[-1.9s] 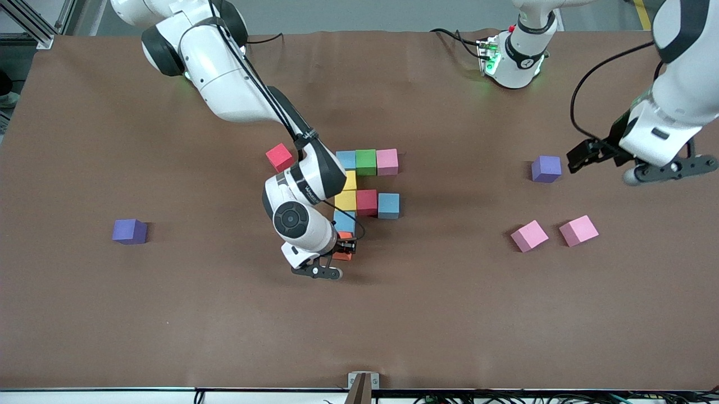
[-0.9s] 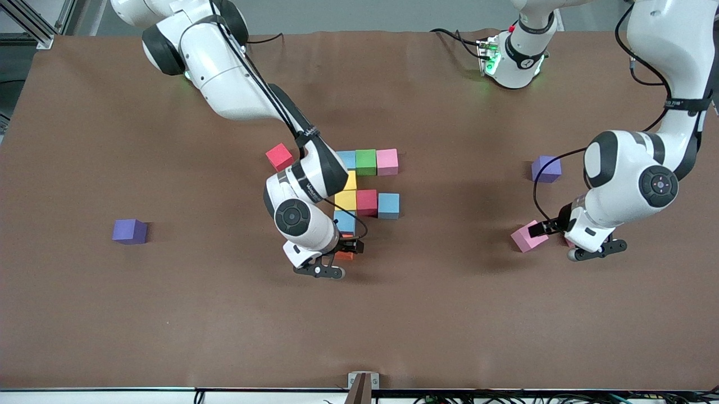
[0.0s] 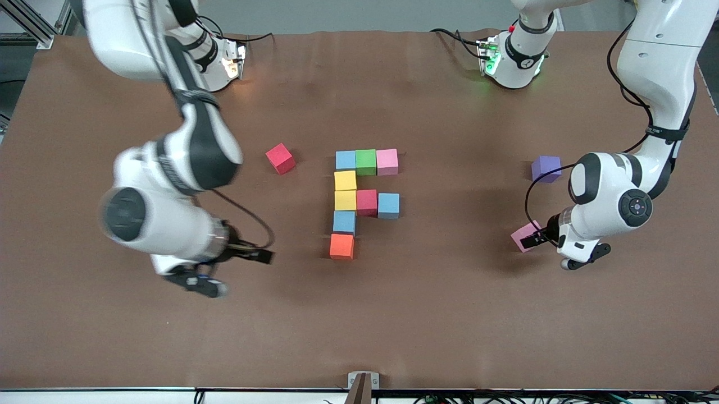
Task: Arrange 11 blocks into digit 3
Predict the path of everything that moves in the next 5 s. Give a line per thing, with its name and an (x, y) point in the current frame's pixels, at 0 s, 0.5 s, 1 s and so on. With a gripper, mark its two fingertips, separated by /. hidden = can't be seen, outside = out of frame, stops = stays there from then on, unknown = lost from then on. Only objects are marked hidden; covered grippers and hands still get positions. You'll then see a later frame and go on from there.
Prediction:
pink block: (528, 237) (523, 242) (480, 253) (422, 256) (384, 258) (373, 255) (369, 252) (367, 252) (365, 252) (363, 249) (363, 247)
robot's left gripper: (524, 243)/(548, 231) (522, 248)/(536, 238) (487, 267)/(495, 253) (425, 268)/(428, 252) (389, 269)/(389, 252) (375, 265)/(377, 248) (371, 260)/(373, 244) (370, 262)/(371, 245) (368, 261)/(369, 245) (366, 258)/(366, 242) (366, 256)/(366, 240)
robot's right gripper: (237, 246)/(271, 257) (90, 223)/(131, 232) outside/(36, 180) (4, 180)/(50, 182) (6, 176)/(53, 177) (3, 175)/(51, 177) (5, 176)/(52, 177) (7, 176)/(55, 177) (11, 176)/(58, 177) (16, 177)/(63, 176) (16, 177)/(64, 176)

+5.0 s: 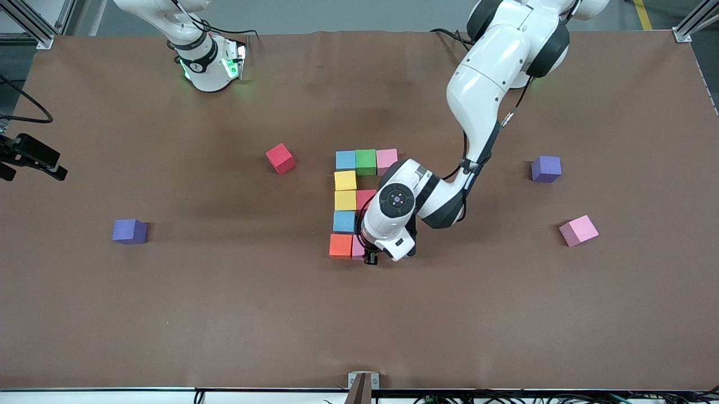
robot's left gripper: (366, 257)/(366, 240) (366, 259)/(367, 236) (364, 261)/(370, 230) (453, 272)/(472, 240) (564, 260)/(596, 238) (621, 252)/(654, 235) (629, 229)/(659, 214) (593, 227)/(621, 216) (582, 234)/(610, 225) (582, 238)/(609, 228) (574, 237)/(600, 227)

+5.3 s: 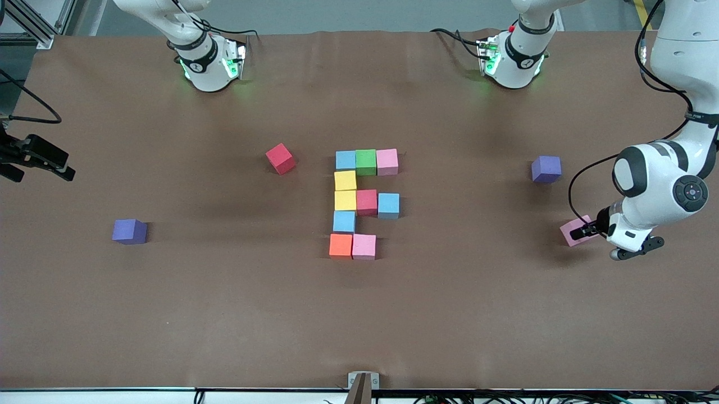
pink block: (579, 231) (560, 246) (500, 250) (450, 255) (421, 249) (395, 242) (392, 248) (387, 248) stops
robot's left gripper: (573, 237)/(595, 229) (565, 254)/(578, 245) (509, 261)/(518, 247) (452, 264)/(455, 247) (420, 259)/(421, 242) (398, 250)/(399, 233) (397, 258)/(396, 241) (391, 255)/(390, 239) (388, 255)/(387, 238) (390, 263)/(390, 236) (424, 267)/(438, 236)

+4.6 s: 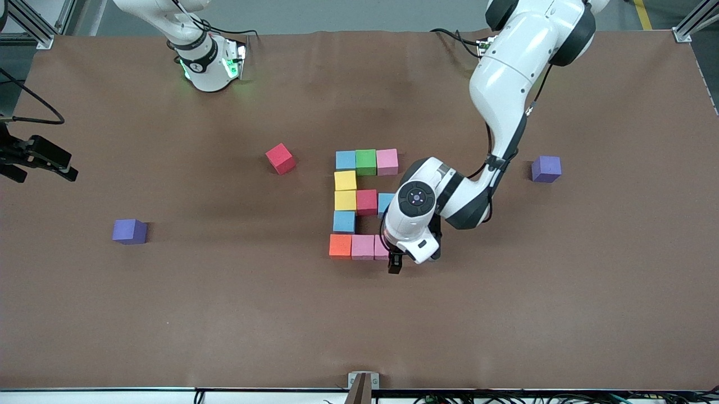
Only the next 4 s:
robot's left gripper: (391, 265)/(392, 236) (440, 266)/(458, 235) (568, 249)/(604, 228) (607, 182)/(655, 171) (612, 146)/(658, 136) (588, 147)/(634, 141) (582, 135)/(629, 131) (584, 133)/(631, 129) (584, 129)/(631, 125)

